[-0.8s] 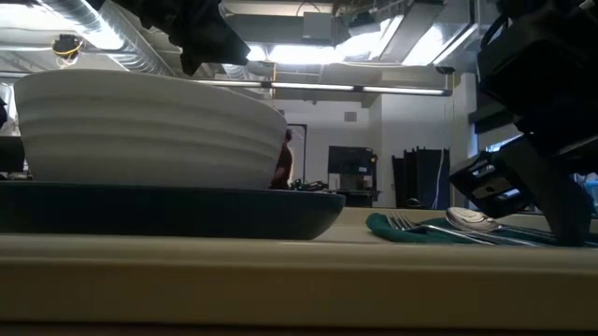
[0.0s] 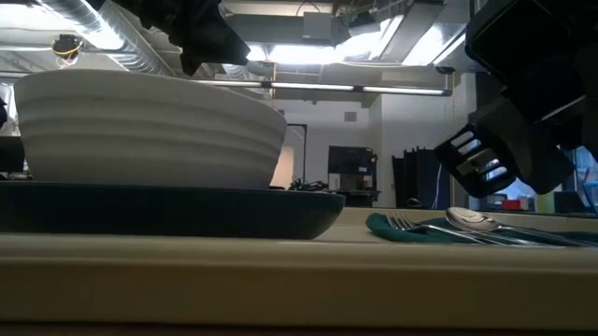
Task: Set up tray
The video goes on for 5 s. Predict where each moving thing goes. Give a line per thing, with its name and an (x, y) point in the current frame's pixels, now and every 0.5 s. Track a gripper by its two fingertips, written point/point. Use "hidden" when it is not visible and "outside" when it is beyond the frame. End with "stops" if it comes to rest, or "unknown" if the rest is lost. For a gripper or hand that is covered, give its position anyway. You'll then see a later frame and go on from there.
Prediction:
robot's left gripper: (248, 61)/(249, 54) (248, 61)/(249, 54) (248, 61)/(249, 54) (248, 61)/(249, 54) (248, 61)/(249, 54) (248, 61)/(249, 54) (260, 14)/(259, 3) outside (175, 9)/outside (164, 36)/(154, 25) (154, 41)/(146, 32)
robot's right gripper: (580, 151)/(522, 176) (573, 180)/(516, 200) (578, 221)/(521, 237) outside/(552, 243) (579, 236)/(521, 248) (570, 240)/(514, 249) outside outside (531, 29)/(509, 46) (504, 68)/(490, 79) (503, 68)/(489, 79)

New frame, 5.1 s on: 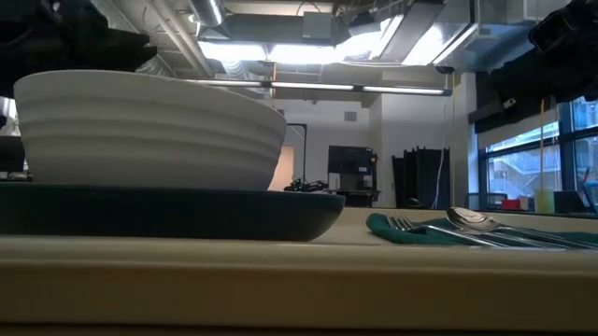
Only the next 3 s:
robot's left gripper: (156, 49)/(148, 40) (162, 70)/(157, 62) stops
robot's right gripper: (503, 67)/(489, 79) (502, 68)/(488, 78) (469, 91)/(466, 97) (466, 95)/(464, 100) stops

